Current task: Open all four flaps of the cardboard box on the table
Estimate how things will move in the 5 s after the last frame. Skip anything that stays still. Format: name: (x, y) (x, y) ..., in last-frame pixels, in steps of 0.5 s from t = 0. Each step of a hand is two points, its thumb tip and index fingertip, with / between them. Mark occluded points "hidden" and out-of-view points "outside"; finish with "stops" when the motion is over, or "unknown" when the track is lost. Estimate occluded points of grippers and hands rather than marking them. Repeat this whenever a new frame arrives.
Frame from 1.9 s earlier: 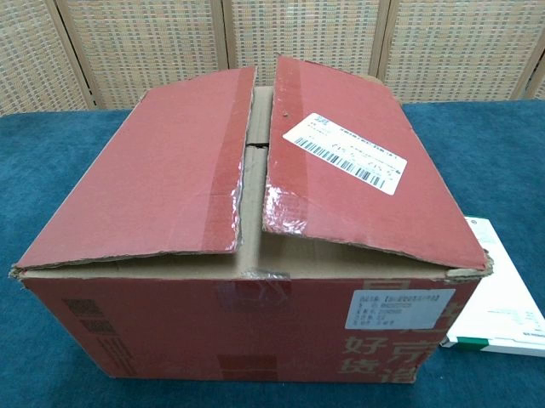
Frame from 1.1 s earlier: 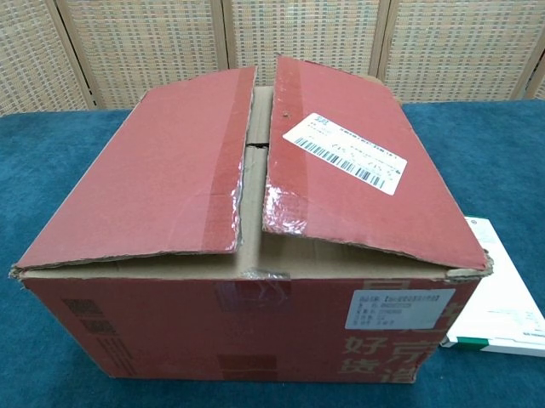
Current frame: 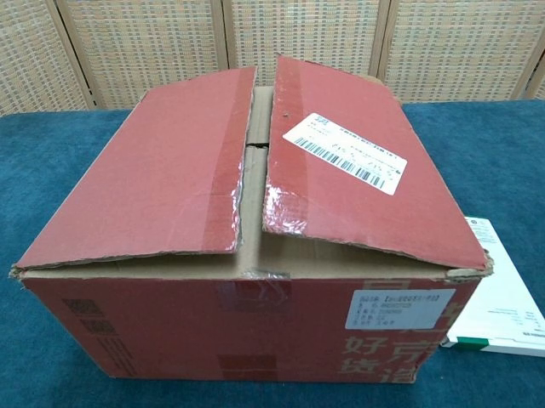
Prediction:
red cardboard box: (257, 219) (257, 219) (257, 219) (257, 219) (257, 219) (257, 219) (257, 219) (258, 219) (259, 218) (265, 215) (280, 205)
right robot hand: outside (479, 0)/(409, 0) (400, 13)/(327, 46) (338, 29)/(267, 81) (315, 52)/(252, 102) (315, 68)/(257, 115) (321, 71)/(269, 120) (338, 37)/(285, 97) (364, 0)/(307, 64) (402, 0)/(345, 29) outside

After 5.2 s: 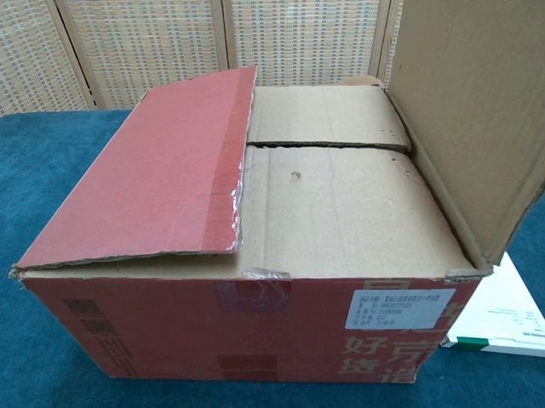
red cardboard box: (285, 201) (286, 208) (266, 224) (261, 224) (261, 224) (261, 224) (261, 224) (260, 223) (260, 223) (243, 210) (234, 208)
left robot hand: outside outside outside (37, 45)/(124, 34) (127, 35)/(221, 54) (225, 65)/(298, 103) (243, 73)/(289, 131) (222, 54)/(259, 122) (183, 17)/(231, 83) (111, 0)/(174, 37) outside

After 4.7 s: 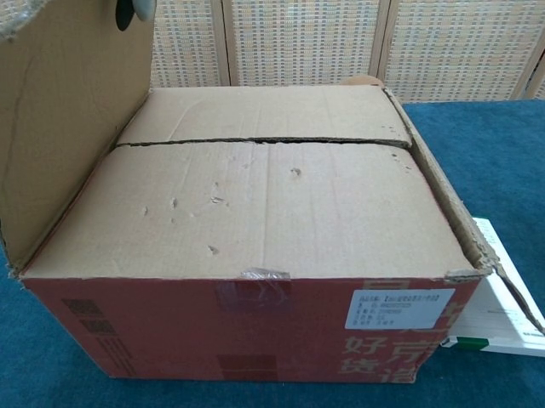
red cardboard box: (232, 202) (235, 211) (244, 220) (256, 225) (258, 225) (258, 225) (258, 225) (259, 217) (259, 206) (259, 197) (259, 205)
left robot hand: (77, 0)/(145, 20) outside outside (31, 84)/(67, 24) (103, 117)/(150, 42) (146, 147)/(192, 60) (155, 152)/(192, 66) (151, 102)/(192, 25) (155, 50)/(197, 0) (171, 15)/(209, 0) (175, 16)/(214, 0)

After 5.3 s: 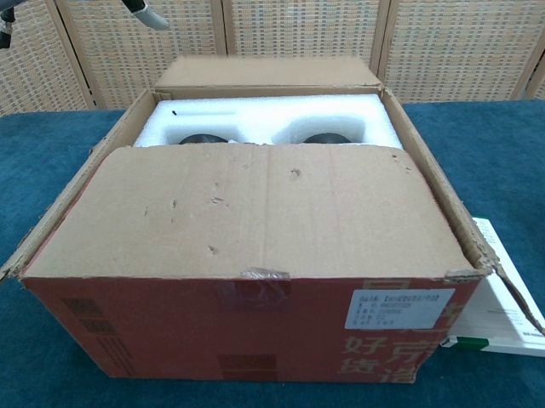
red cardboard box: (259, 218) (258, 224) (258, 224) (258, 224) (258, 223) (257, 223) (255, 206) (253, 182) (261, 192) (261, 228) (258, 244)
left robot hand: (167, 26)/(209, 0) (160, 0)/(186, 0) (143, 0)/(182, 46) (139, 62)/(183, 112) (140, 87)/(182, 137) (141, 88)/(185, 134) (121, 32)/(187, 76) (85, 0)/(186, 30) outside (24, 44)/(141, 150) (29, 45)/(116, 120)

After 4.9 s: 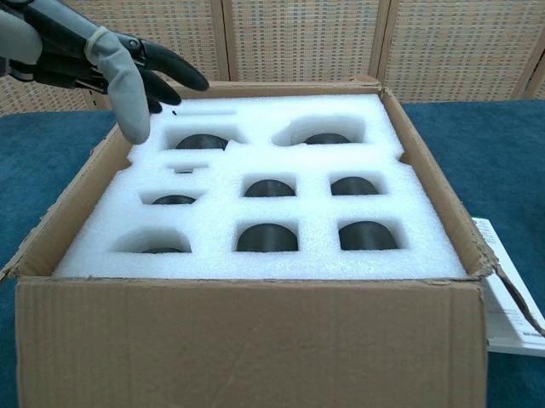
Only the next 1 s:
left robot hand: (36, 56)/(138, 140) (0, 0)/(27, 40) outside

